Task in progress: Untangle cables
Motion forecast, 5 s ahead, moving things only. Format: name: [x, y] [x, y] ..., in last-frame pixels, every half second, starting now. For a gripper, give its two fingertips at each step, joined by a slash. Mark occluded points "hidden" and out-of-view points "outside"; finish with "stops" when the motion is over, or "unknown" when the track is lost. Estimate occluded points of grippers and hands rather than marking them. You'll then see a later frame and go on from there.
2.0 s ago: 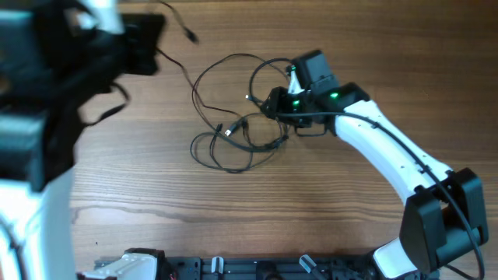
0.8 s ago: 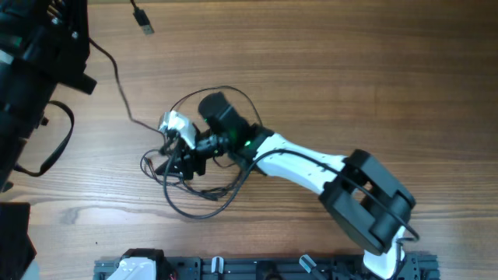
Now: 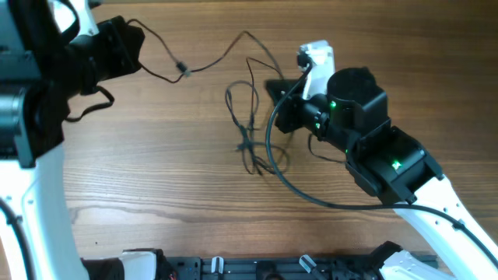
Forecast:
thin black cable: [230, 89] [234, 121] [237, 133] [237, 133] [236, 128] [226, 117] [209, 103] [204, 97] [108, 71] [31, 109] [30, 139]
long black USB cable: [255, 132] [261, 148] [261, 148] [259, 147] [255, 145] [238, 138] [216, 135] [214, 152] [211, 152] stops
short black USB cable: [258, 140] [265, 153] [265, 152] [263, 150] [262, 146] [247, 138] [227, 134] [230, 148] [234, 141] [237, 138] [237, 138]
robot's left gripper: [142, 34]/[142, 34] [154, 70]/[154, 70] [119, 98]/[140, 89] [206, 104]/[219, 108] [239, 106]/[244, 113] [224, 87]/[224, 87] [205, 76]/[205, 76] [205, 77]/[205, 77] [106, 19]/[106, 19] outside outside
robot's right gripper: [270, 84]/[270, 84] [270, 118]/[270, 118] [254, 109]/[254, 109] [230, 80]/[230, 80] [227, 76]/[228, 76] [245, 73]/[265, 80] [219, 89]/[235, 90] [219, 98]/[230, 99] [246, 116]/[255, 118] [247, 118]/[259, 119] [245, 120]/[262, 122]

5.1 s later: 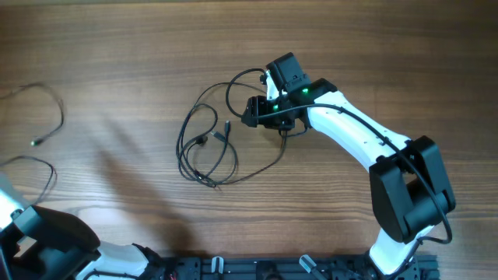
long black USB cable: [209, 152] [209, 152] [209, 152] [209, 152] [209, 135] [209, 118] [207, 107] [201, 108] [200, 109] [201, 109] [185, 107]
short black USB cable: [237, 138] [237, 138] [237, 138] [237, 138] [225, 135] [213, 132] [204, 132] [202, 133] stops
robot's left gripper: outside [69, 68]/[86, 51] [177, 145]/[193, 137] [184, 164]/[197, 158] [189, 159]/[193, 157] [198, 81]/[198, 81] [188, 56]/[188, 56] [148, 56]/[148, 56] [151, 63]/[151, 63] [154, 64]/[154, 64] [133, 65]/[133, 64]
robot's right gripper: [242, 119]/[264, 122] [254, 95]/[281, 97] [292, 85]/[320, 91] [294, 88]/[322, 94] [294, 88]/[322, 95] [286, 88]/[313, 91] [246, 110]/[258, 99] [204, 118]/[228, 108] [160, 105]/[192, 112] [166, 85]/[174, 91] [172, 115]/[172, 115]

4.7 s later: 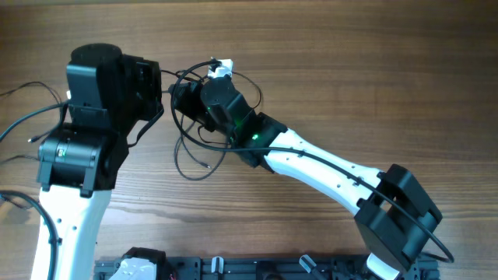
long black USB cable: [201, 109] [175, 105] [181, 105] [163, 86] [144, 74] [121, 96] [98, 118] [84, 131] stops
short black USB cable: [201, 134] [198, 134] [214, 140] [268, 136] [265, 148] [262, 146] [260, 145] [257, 140] [255, 129] [252, 119] [253, 113]
robot's left gripper: [154, 65]/[154, 65] [100, 68]/[100, 68] [94, 76]/[94, 76] [85, 16]/[85, 16] outside outside outside [123, 68]/[151, 57] [200, 81]/[217, 93] [248, 92]/[256, 110] [251, 93]/[251, 93]
robot's right gripper: [172, 88]/[172, 88] [180, 138]/[180, 138] [263, 117]/[263, 117] [340, 106]/[340, 106] [328, 116]/[328, 116] [320, 115]/[320, 115] [316, 113]/[316, 113] [285, 100]/[285, 100] [265, 53]/[265, 53] [269, 28]/[269, 28] [269, 30]/[269, 30]

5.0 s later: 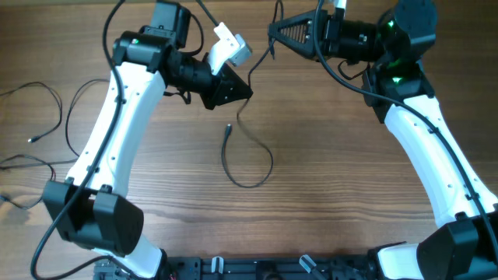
short black USB cable: [253, 113] [240, 89] [191, 62] [102, 46] [80, 49] [89, 56] stops
robot's left gripper: [251, 93]/[251, 93] [208, 58]/[208, 58] outside outside [51, 24]/outside [68, 67]/[98, 36] [86, 102]/[114, 69] stops
robot's right gripper: [269, 30]/[269, 30] [291, 44]/[294, 52] [301, 72]/[315, 82] [301, 82]/[316, 90] [299, 82]/[318, 90] [316, 92]/[351, 90] [358, 127]/[401, 128] [371, 120]/[418, 126] [356, 129]/[403, 117] [353, 143]/[396, 136] [350, 145]/[391, 141]

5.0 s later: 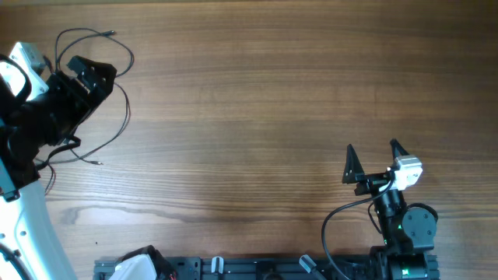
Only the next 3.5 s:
robot's left gripper: [87, 103]/[114, 69] [87, 103]/[114, 70] [92, 78]/[136, 65] [131, 120]/[174, 125] [140, 137]/[183, 145] [141, 144]/[183, 151] stops

